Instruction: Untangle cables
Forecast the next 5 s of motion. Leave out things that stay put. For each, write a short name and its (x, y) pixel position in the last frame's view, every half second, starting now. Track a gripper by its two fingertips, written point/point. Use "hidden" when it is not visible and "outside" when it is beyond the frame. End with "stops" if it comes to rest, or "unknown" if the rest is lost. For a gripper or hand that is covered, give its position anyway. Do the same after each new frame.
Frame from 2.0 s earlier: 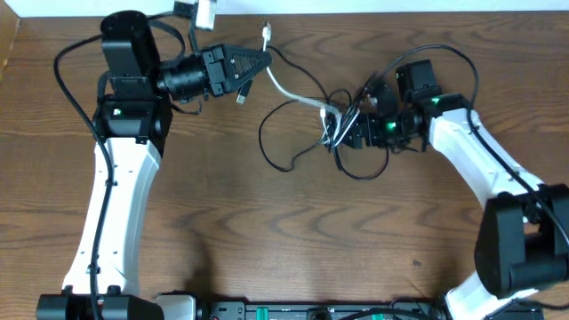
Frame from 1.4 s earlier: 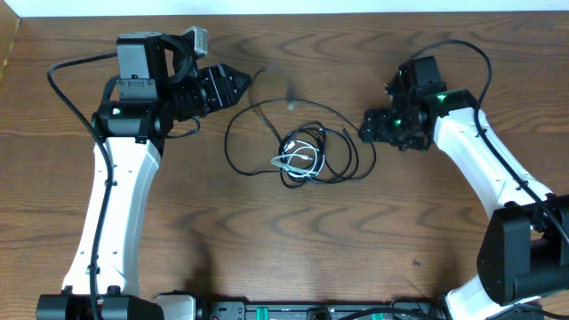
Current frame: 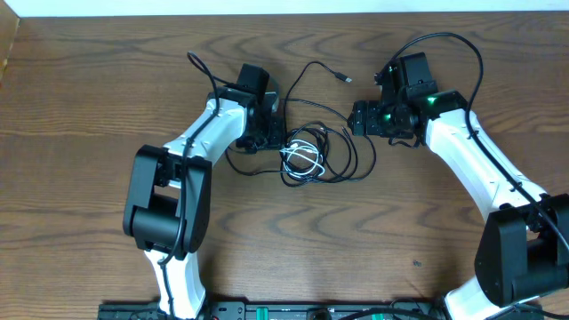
black cable: (313, 146) (315, 146) (317, 147) (319, 147) (320, 147) (320, 147) (320, 147) (315, 146) (307, 141) (300, 138) (293, 135)
white cable: (302, 157) (306, 158) (309, 160) (311, 161) (312, 161) (313, 161) (312, 163) (307, 160) (302, 150) (295, 149) (289, 147)
robot's left gripper: (269, 147)/(283, 146) (272, 150)/(285, 150) (279, 149)/(287, 148) (277, 148)/(296, 148) (277, 149)/(294, 149) (284, 151)/(299, 152) (289, 150)/(296, 150) (291, 129)/(292, 129) (302, 101)/(304, 101) (287, 37)/(289, 37) (279, 31)/(281, 31)
robot's right gripper: (349, 122)/(381, 125) (349, 122)/(381, 125) (349, 122)/(382, 126) (349, 122)/(382, 126) (349, 123)/(382, 126) (350, 123)/(382, 126) (349, 123)/(383, 126) (341, 113)/(374, 116) (326, 114)/(356, 114) (320, 112)/(350, 111) (311, 106)/(337, 103)

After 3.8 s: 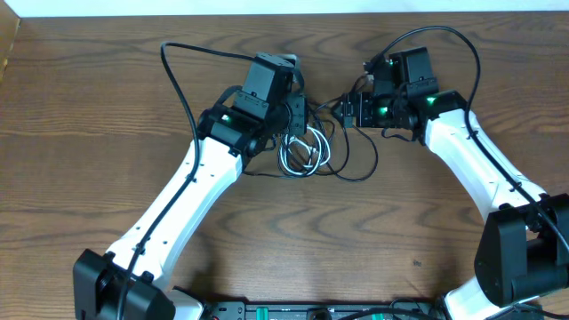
black cable: (310, 142) (303, 139) (296, 136) (289, 133) (288, 133) (296, 133) (317, 133) stops
white cable: (304, 150) (298, 149) (292, 148) (285, 147) (283, 146) (300, 132) (347, 99) stops
robot's left gripper: (299, 107)/(301, 107) (293, 68)/(294, 68) (278, 23)/(280, 23) (275, 62)/(278, 62) (268, 92)/(273, 91) (249, 91)/(263, 88) (248, 94)/(265, 90) (294, 111)/(317, 109) (334, 105)/(351, 108) (339, 106)/(356, 105) (342, 103)/(359, 101)
robot's right gripper: (331, 111)/(362, 112) (321, 115)/(352, 115) (311, 103)/(338, 100) (301, 115)/(326, 113) (286, 142)/(302, 141) (308, 110)/(308, 110) (345, 76)/(345, 76) stops

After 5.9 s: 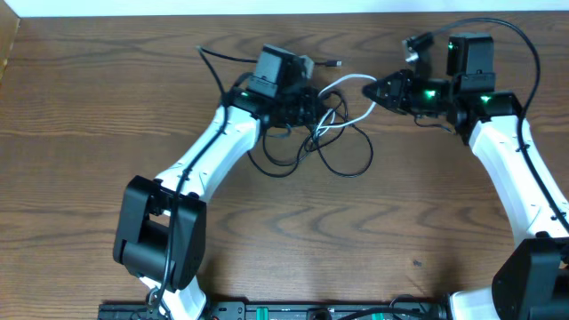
black cable: (311, 130) (290, 126) (289, 117) (296, 105) (298, 107) (296, 117) (296, 123) (299, 125) (298, 126) (316, 120) (335, 115)
white cable: (338, 108) (295, 107) (286, 104) (294, 100) (299, 103) (297, 113) (297, 121) (300, 125) (303, 132) (319, 131) (335, 129)
robot's left gripper: (325, 111)/(327, 111) (289, 100)/(290, 100) (279, 91)/(280, 91) (291, 43)/(291, 43) (290, 52)/(290, 52) (284, 61)/(285, 60) (297, 76)/(298, 76) (282, 100)/(283, 100) (279, 107)/(280, 106) (276, 110)/(278, 109) (276, 111)/(277, 111)
robot's right gripper: (365, 91)/(365, 91) (414, 96)/(414, 96) (376, 91)/(392, 95) (334, 97)/(355, 99) (330, 96)/(352, 99) (312, 82)/(332, 85) (285, 88)/(297, 93) (310, 90)/(310, 90) (320, 101)/(320, 101) (367, 83)/(367, 83) (420, 79)/(420, 79)

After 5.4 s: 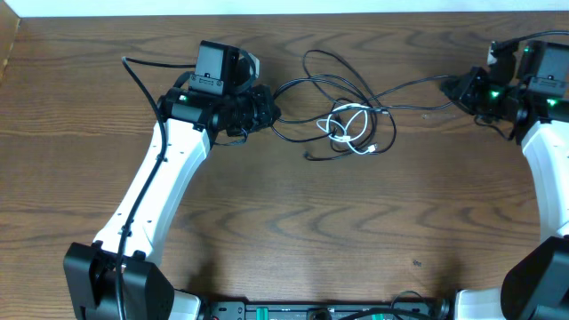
black cable: (349, 110) (350, 112) (325, 124) (325, 124) (308, 121) (300, 121) (295, 120) (293, 121) (300, 124) (320, 117) (317, 111)
white cable: (348, 127) (349, 131) (322, 146) (321, 146) (291, 143) (277, 151) (274, 152) (278, 153) (296, 150) (316, 141) (321, 125)
robot's left gripper: (277, 113)/(279, 112) (278, 115)/(280, 114) (274, 119)/(275, 119) (273, 120)/(275, 119) (279, 85)/(280, 85) (279, 84)/(281, 85) (273, 84)/(275, 84) (267, 82)/(268, 82) (238, 90)/(239, 89) (224, 89)/(226, 88) (183, 99)/(185, 98)
robot's right gripper: (444, 85)/(444, 85) (450, 100)/(450, 100) (446, 103)/(472, 120) (391, 105)/(425, 116) (338, 102)/(367, 103) (307, 120)/(331, 118) (284, 140)/(303, 137) (293, 136)/(293, 136) (336, 109)/(336, 109) (409, 92)/(409, 92) (458, 95)/(458, 95)

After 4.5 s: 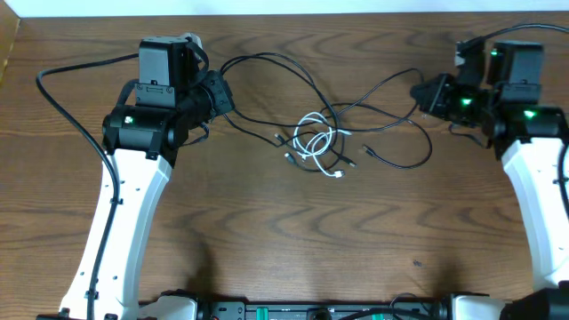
black cable: (320, 117) (317, 111) (253, 159) (253, 159) (253, 159) (256, 156) (273, 145) (291, 136) (269, 134) (264, 137) (259, 151)
white cable: (316, 141) (321, 125) (261, 158) (261, 158) (261, 158) (265, 153) (278, 123) (290, 96) (286, 93) (280, 96) (279, 96)
robot's left gripper: (224, 89)/(226, 88) (183, 99)/(185, 98) (164, 103)/(170, 99) (221, 124)/(239, 120) (249, 151)/(266, 149) (261, 149)/(262, 149) (281, 57)/(283, 57) (291, 56)/(292, 56) stops
robot's right gripper: (409, 92)/(409, 92) (458, 95)/(458, 95) (499, 106)/(502, 109) (436, 96)/(459, 106) (436, 95)/(461, 106) (436, 95)/(461, 106) (397, 87)/(425, 92) (350, 78)/(373, 71) (293, 84)/(314, 79) (273, 83)/(295, 83) (279, 100)/(296, 104)

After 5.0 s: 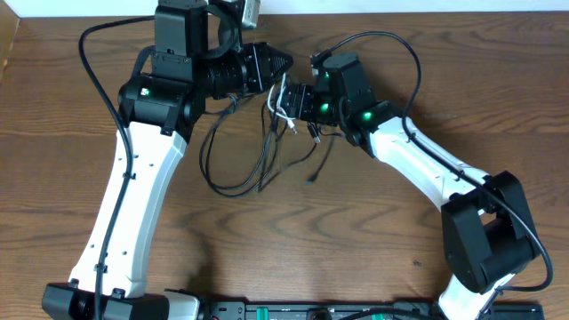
black cable: (259, 151) (269, 161) (274, 168) (273, 166) (272, 167) (272, 169) (273, 174) stops
white cable: (279, 96) (271, 97) (260, 116) (261, 122) (261, 114) (260, 116) (263, 130) (264, 150) (265, 167) stops
robot's left gripper: (291, 58)/(292, 58) (230, 15)/(232, 16) (217, 38)/(218, 37) (223, 28)/(224, 28) (217, 9)/(218, 9) (219, 16)/(220, 15) (219, 28)/(220, 28) (237, 82)/(246, 78) (259, 106)/(284, 100) (250, 119)/(281, 118) (251, 145)/(276, 148)
robot's right gripper: (279, 100)/(296, 104) (309, 126)/(328, 131) (319, 126)/(334, 127) (288, 139)/(304, 130) (280, 158)/(294, 145) (279, 164)/(279, 164) (332, 100)/(332, 100) (318, 115)/(331, 109) (335, 111)/(356, 105) (334, 113)/(361, 108) (335, 116)/(362, 112)

